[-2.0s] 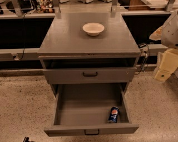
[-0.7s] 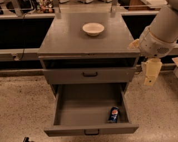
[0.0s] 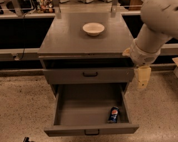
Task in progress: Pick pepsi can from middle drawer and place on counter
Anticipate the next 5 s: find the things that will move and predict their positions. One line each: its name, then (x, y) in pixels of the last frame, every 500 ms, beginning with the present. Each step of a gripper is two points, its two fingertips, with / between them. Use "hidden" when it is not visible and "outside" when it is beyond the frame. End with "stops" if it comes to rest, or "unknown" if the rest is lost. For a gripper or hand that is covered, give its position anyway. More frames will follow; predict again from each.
robot gripper: (123, 54)/(141, 88) (122, 57)/(143, 92) (123, 62)/(145, 95) (123, 67)/(146, 97) (124, 72)/(147, 99) (117, 83)/(141, 105) (109, 95)/(136, 111) (106, 97)/(133, 112) (101, 103)/(127, 114) (99, 106)/(125, 116) (100, 108)/(122, 117)

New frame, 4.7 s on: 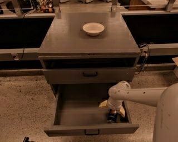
blue pepsi can: (113, 115) (113, 115) (113, 115) (111, 115) (112, 111) (115, 105) (118, 99) (122, 87) (123, 72) (119, 57) (118, 51)
robot gripper: (99, 107)/(124, 117) (101, 109)/(121, 117) (105, 112)/(119, 116) (105, 111)/(117, 115) (107, 106)/(118, 111) (110, 100)/(121, 105) (112, 94)/(123, 99) (116, 82)/(128, 87) (116, 67)/(130, 72) (114, 52)/(125, 59) (112, 45)/(124, 53)

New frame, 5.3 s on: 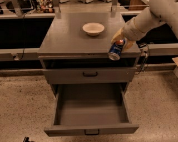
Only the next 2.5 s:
blue pepsi can: (117, 49) (116, 45) (115, 40) (114, 37) (112, 38) (110, 38)
robot gripper: (112, 43)/(123, 51) (111, 39)/(122, 47) (110, 35)/(121, 43) (108, 31)/(121, 41) (105, 28)/(124, 42) (102, 25)/(126, 44)

